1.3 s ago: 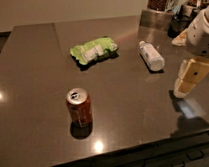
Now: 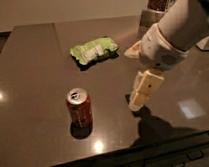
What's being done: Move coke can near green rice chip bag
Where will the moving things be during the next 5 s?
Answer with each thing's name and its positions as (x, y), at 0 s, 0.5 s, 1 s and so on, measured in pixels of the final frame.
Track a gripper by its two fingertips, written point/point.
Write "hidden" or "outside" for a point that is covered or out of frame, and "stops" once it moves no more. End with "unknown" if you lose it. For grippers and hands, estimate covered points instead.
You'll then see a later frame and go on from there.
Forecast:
red coke can: (80, 108) (80, 108) (80, 108) (80, 108) (80, 108) (78, 108) (79, 98) (83, 79) (88, 68) (92, 61) (93, 58)
robot gripper: (133, 109)/(125, 54) (113, 117)/(105, 62) (95, 126)/(89, 69) (85, 128)/(81, 74) (78, 129)/(75, 80) (72, 121)/(73, 88) (71, 106)/(74, 80) (75, 85)/(79, 62) (80, 73)/(84, 52) (85, 66)/(89, 46) (86, 62)/(90, 44)

